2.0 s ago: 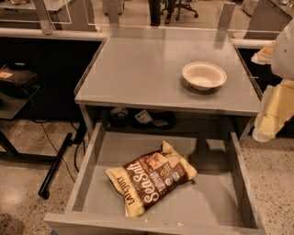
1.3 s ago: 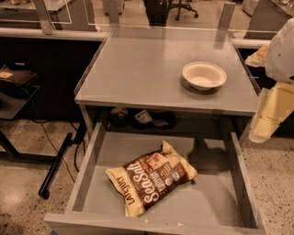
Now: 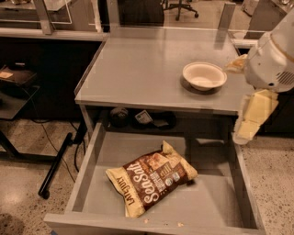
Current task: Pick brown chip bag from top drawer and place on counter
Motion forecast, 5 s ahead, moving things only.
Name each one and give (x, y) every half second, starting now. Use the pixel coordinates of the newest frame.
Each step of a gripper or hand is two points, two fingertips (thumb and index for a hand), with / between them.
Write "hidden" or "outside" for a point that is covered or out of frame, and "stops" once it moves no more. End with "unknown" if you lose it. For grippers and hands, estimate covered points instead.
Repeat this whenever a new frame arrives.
robot gripper: (239, 142)/(225, 68) (229, 149)/(212, 81) (224, 151)/(208, 86) (202, 171)/(187, 107) (193, 180)/(178, 118) (190, 184)/(175, 123) (187, 188)/(171, 129) (182, 185)/(167, 129) (178, 181)/(163, 128) (177, 183)/(163, 130) (175, 189)/(162, 136)

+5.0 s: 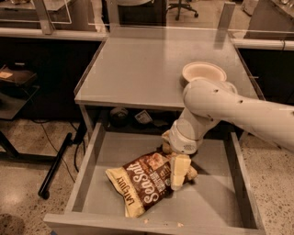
brown chip bag: (151, 178) (151, 178) (151, 178) (151, 178) (149, 179) (148, 182) (147, 183) (149, 183) (152, 184) (155, 173) (151, 161)
robot gripper: (175, 189)/(162, 136) (176, 192)/(163, 140) (176, 195)/(163, 144) (175, 195)/(164, 147) (171, 191)/(164, 151) (168, 185)/(166, 158) (168, 184)/(166, 163) (168, 183)/(167, 163) (171, 178)/(170, 163) (176, 169)/(175, 155) (172, 157)/(172, 144)
human hand on the left: outside outside (99, 10)/(96, 13) (102, 10)/(100, 12) (107, 15)/(104, 18) (108, 10)/(106, 13) outside outside outside outside outside
human hand on the right: outside outside outside (168, 7)/(170, 10) (168, 10)/(170, 13) (176, 18)/(178, 21) (184, 22)/(187, 26) (168, 23)/(170, 26) outside outside outside

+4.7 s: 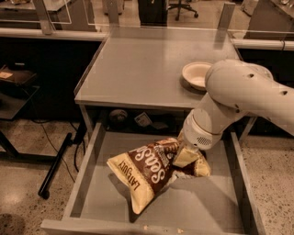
brown chip bag: (157, 169) (149, 157) (141, 145) (136, 136) (139, 124) (141, 110) (138, 103) (136, 91) (132, 81) (128, 75) (124, 70)
robot gripper: (177, 166)/(177, 152) (170, 153)/(169, 140) (162, 141)/(162, 129) (157, 132)/(158, 119) (159, 121)/(160, 109) (160, 109)/(161, 98) (157, 103)/(158, 93) (154, 93)/(155, 83) (149, 84)/(151, 75) (145, 79)/(146, 71) (140, 74)/(142, 67)

